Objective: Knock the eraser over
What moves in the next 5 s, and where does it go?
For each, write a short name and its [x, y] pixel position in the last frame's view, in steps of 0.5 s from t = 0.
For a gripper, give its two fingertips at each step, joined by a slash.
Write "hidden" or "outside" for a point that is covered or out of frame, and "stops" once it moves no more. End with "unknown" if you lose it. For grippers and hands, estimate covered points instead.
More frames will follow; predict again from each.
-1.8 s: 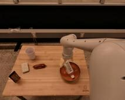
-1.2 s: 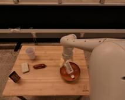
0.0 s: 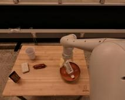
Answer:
robot's right gripper: [61, 67]/[71, 61] [61, 67]/[71, 61] [61, 67]/[71, 61] [61, 67]/[71, 61] [61, 67]/[71, 61] [60, 67]/[70, 61] [52, 73]/[62, 64] [48, 79]/[56, 67] [39, 84]/[46, 71] [28, 88]/[34, 74] [22, 87]/[28, 72]

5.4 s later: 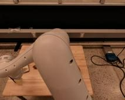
robot's right gripper: [20, 86]/[25, 70] [17, 82]/[20, 67] [13, 81]/[14, 66] [7, 82]/[7, 67] [5, 81]/[2, 66] [6, 83]/[3, 68] [4, 83]/[2, 67] [13, 81]/[10, 67] [22, 78]/[18, 65] [28, 80]/[23, 68] [34, 85]/[29, 73]

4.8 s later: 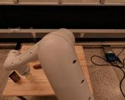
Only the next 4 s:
robot's right gripper: [32, 82]/[27, 70] [34, 91]/[28, 79] [34, 92]/[27, 80] [33, 92]/[25, 80] [29, 91]/[19, 81] [24, 90]/[13, 81] [22, 89]/[9, 81] [18, 87]/[4, 80] [15, 83]/[1, 77]

